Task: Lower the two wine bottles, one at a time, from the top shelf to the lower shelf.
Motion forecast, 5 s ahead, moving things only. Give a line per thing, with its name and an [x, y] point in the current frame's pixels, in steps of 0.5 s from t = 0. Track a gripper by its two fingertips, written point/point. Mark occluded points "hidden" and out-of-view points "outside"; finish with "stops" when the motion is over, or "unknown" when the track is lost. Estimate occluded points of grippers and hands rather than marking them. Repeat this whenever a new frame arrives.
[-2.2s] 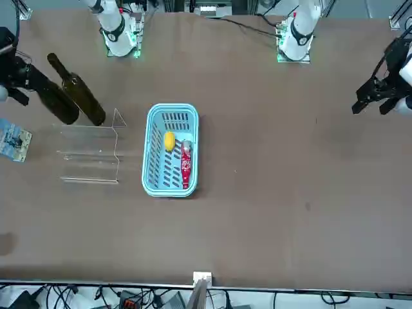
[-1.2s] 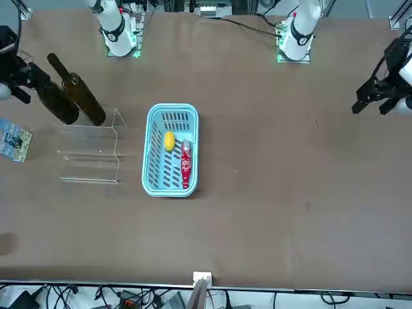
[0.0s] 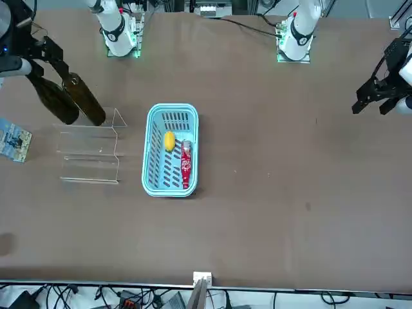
brown wine bottle: [80, 94] [80, 94] [80, 94] [80, 94] [81, 94] [81, 94] [75, 110] [71, 139] [78, 155] [85, 159] [87, 159]
left gripper: [68, 71]/[42, 74] [70, 67]/[47, 70] [70, 65]/[51, 69] [70, 65]/[54, 68] [69, 65]/[56, 68] [67, 66]/[56, 69] [60, 81]/[49, 84] [55, 112]/[44, 116] [64, 130]/[54, 136] [72, 136]/[62, 142] [75, 137]/[65, 144]

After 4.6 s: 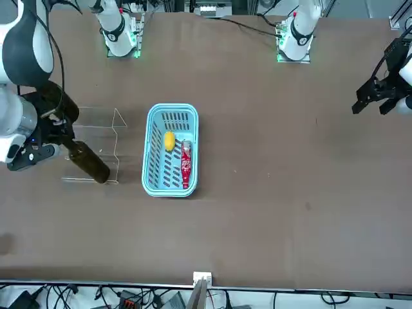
left gripper: [73, 136]/[64, 143] [75, 138]/[66, 144] [76, 138]/[67, 145] [77, 138]/[64, 146] [74, 135]/[54, 143] [56, 117]/[33, 126] [33, 86]/[9, 98] [30, 69]/[5, 80] [34, 65]/[9, 72] [37, 64]/[14, 71] [39, 66]/[18, 72]

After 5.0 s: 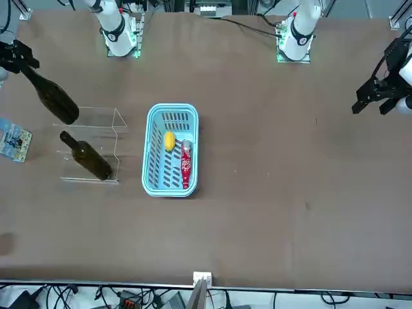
dark green wine bottle: [53, 97] [53, 97] [53, 97] [53, 97] [53, 97] [50, 102] [44, 122] [47, 145] [51, 157] [55, 159] [57, 161]
left gripper: [39, 66]/[18, 72] [38, 67]/[20, 72] [37, 68]/[22, 72] [36, 68]/[23, 72] [35, 68]/[23, 73] [32, 72]/[20, 77] [25, 92]/[15, 98] [27, 120]/[17, 128] [32, 135]/[23, 143] [36, 140]/[27, 148] [39, 143]/[31, 151]

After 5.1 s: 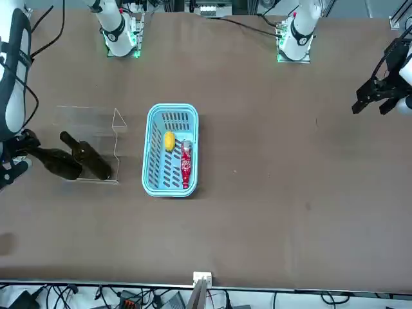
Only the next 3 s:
left gripper: [40, 144]/[32, 152] [42, 144]/[33, 153] [43, 142]/[28, 154] [43, 139]/[21, 153] [41, 125]/[12, 135] [47, 102]/[16, 106] [55, 90]/[25, 94]

